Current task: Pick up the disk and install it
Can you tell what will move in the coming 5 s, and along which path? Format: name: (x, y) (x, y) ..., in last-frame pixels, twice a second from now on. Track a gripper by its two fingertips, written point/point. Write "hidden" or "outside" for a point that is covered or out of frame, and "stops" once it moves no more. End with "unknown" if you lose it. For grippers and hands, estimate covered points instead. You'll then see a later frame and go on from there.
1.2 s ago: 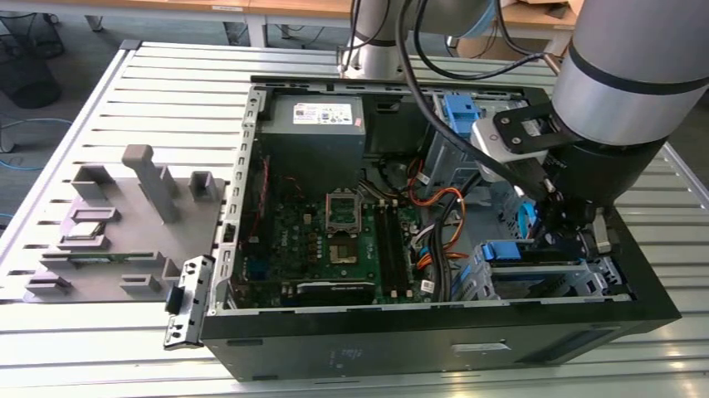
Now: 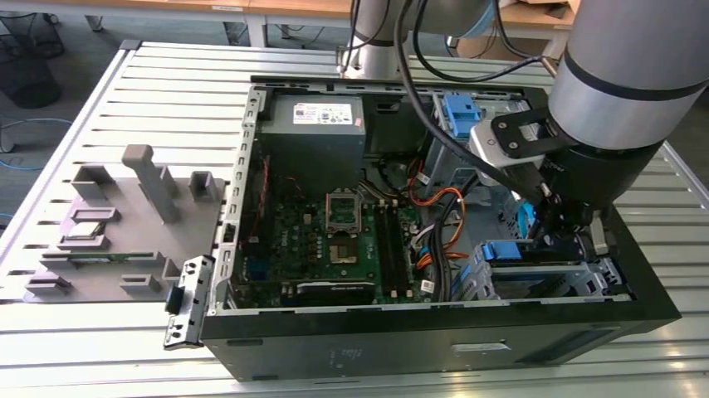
gripper: (545, 237)/(547, 242) (545, 238)/(547, 243) (544, 239)/(546, 244) (543, 239)/(546, 244) (543, 239)/(546, 245) (541, 234)/(549, 250) (544, 230)/(552, 246) (550, 223)/(558, 240) (555, 216)/(564, 233) (561, 210)/(570, 227) (561, 209)/(571, 226)

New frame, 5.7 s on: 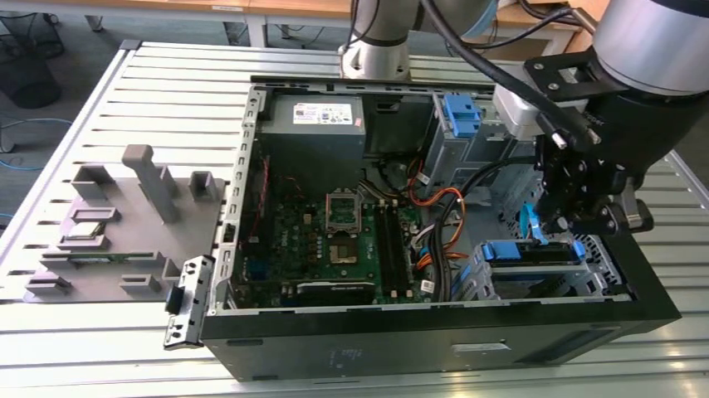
gripper: (549, 211)/(558, 228) (537, 213)/(546, 230) (531, 213)/(539, 230) (531, 213)/(539, 230) (532, 214)/(538, 231) (534, 214)/(539, 231) (541, 214)/(546, 231) (550, 214)/(555, 231) stops

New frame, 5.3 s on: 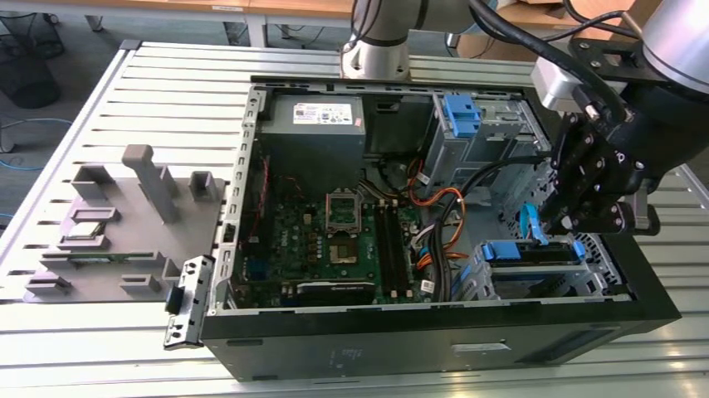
gripper: (553, 213)/(559, 230) (556, 211)/(562, 228) (562, 208)/(568, 224) (569, 205)/(575, 221) (578, 204)/(585, 220) (588, 203)/(594, 219) (591, 203)/(598, 219) (594, 205)/(601, 221) (594, 206)/(601, 222) (594, 206)/(600, 222) (586, 206)/(593, 222)

